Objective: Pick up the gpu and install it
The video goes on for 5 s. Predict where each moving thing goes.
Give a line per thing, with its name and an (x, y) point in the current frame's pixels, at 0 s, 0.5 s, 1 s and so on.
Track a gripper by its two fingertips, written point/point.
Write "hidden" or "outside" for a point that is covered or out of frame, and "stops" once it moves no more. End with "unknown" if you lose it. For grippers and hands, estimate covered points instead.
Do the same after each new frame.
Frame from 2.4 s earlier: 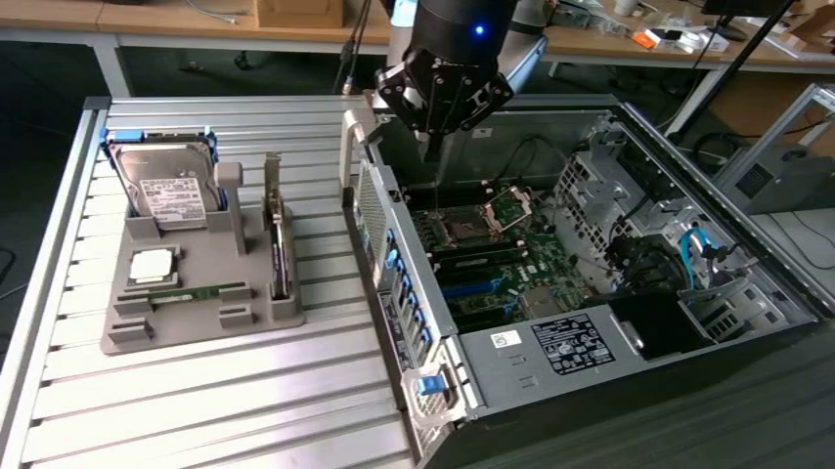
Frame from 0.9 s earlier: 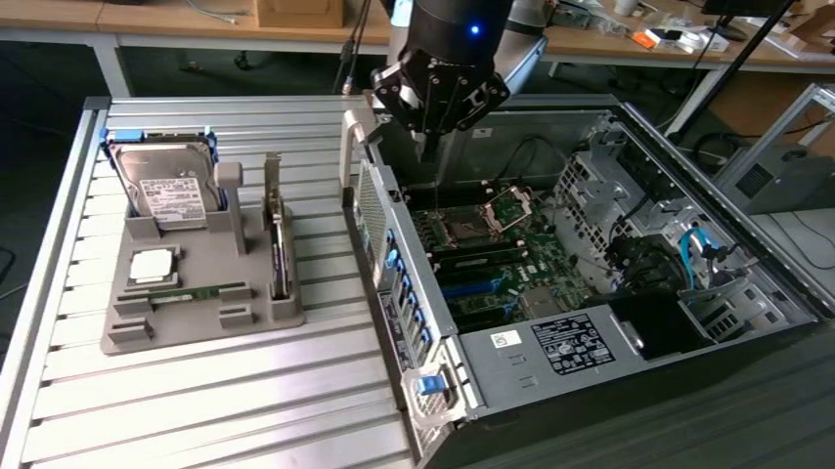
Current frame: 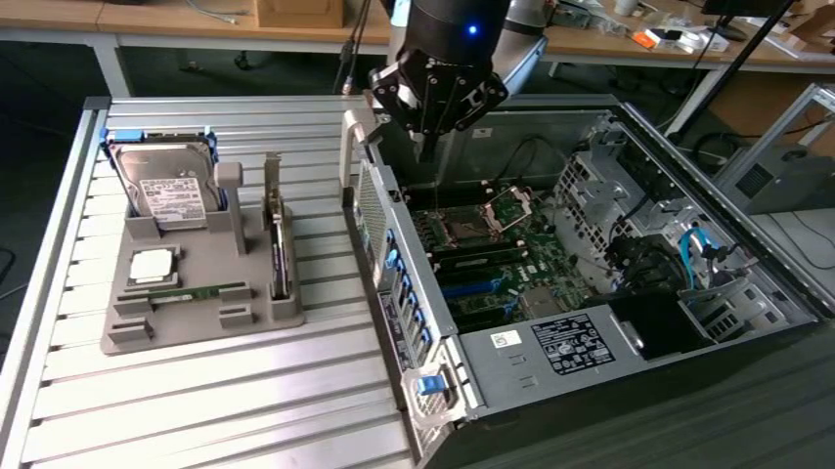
gripper: (423, 155)/(422, 155) (421, 155)/(421, 155) (420, 155)/(419, 155) (418, 155)/(417, 155) (416, 155)/(416, 155) (415, 155)/(414, 155) (411, 155)/(411, 155) (409, 155)/(409, 155) stops

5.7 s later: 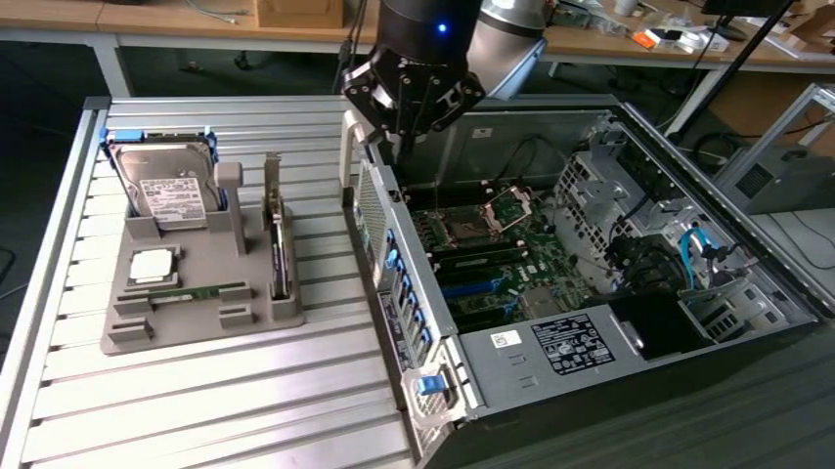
gripper: (401, 156)/(401, 156) (400, 156)/(399, 156) (398, 156)/(398, 156) (397, 156)/(396, 156) (395, 156)/(394, 156) (393, 156)/(392, 156) (391, 156)/(391, 156) (389, 156)/(389, 156) stops

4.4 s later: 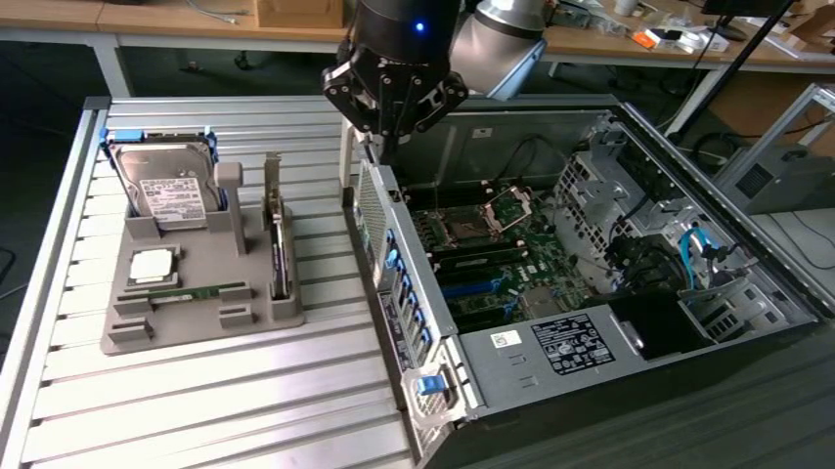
gripper: (386, 157)/(386, 157) (384, 157)/(383, 157) (381, 157)/(381, 157) (379, 157)/(378, 157) (377, 157)/(376, 157) (374, 157)/(374, 157) (372, 157)/(371, 157) (370, 157)/(369, 157) (368, 158)/(367, 158) stops

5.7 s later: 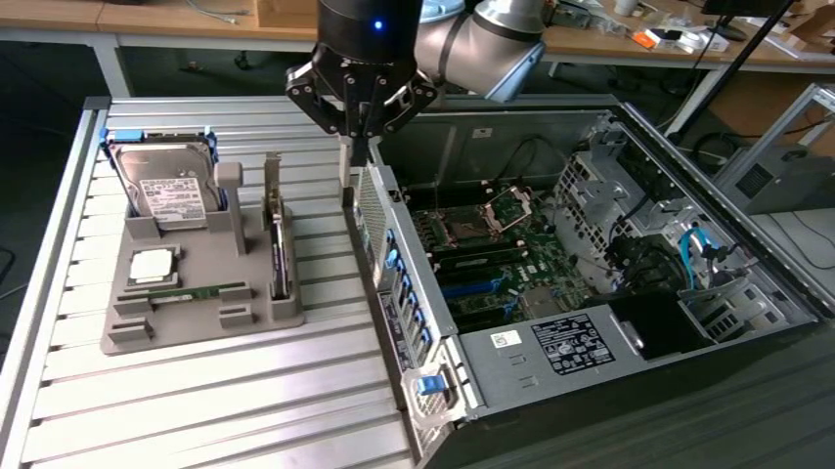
gripper: (357, 158)/(357, 158) (354, 158)/(354, 158) (351, 158)/(350, 158) (345, 159)/(344, 159) (339, 159)/(338, 159) (334, 159)/(333, 159) (329, 160)/(328, 160) (325, 160)/(324, 160) (321, 160)/(320, 160) (317, 160)/(316, 160) (312, 160)/(312, 161)

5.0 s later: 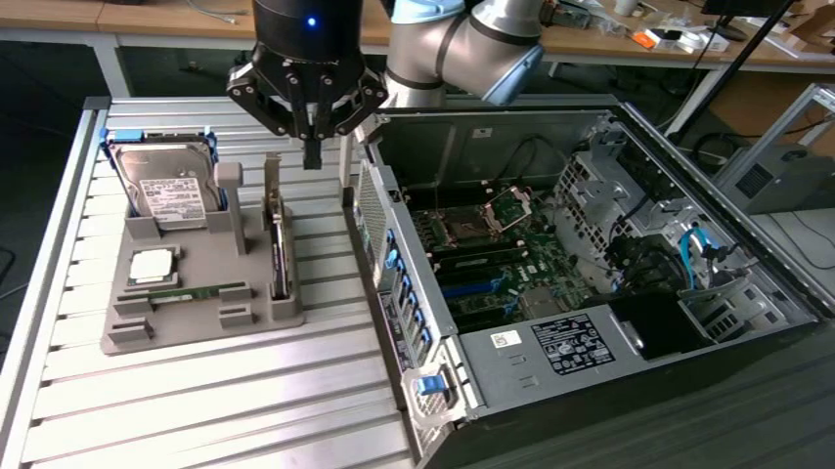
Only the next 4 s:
gripper: (312, 160)/(312, 161) (307, 161)/(306, 161) (303, 161)/(302, 161) (300, 161)/(299, 161) (300, 161)/(299, 161) (300, 161)/(299, 161) (308, 161)/(291, 161) (317, 160)/(281, 161) (317, 160)/(281, 161)

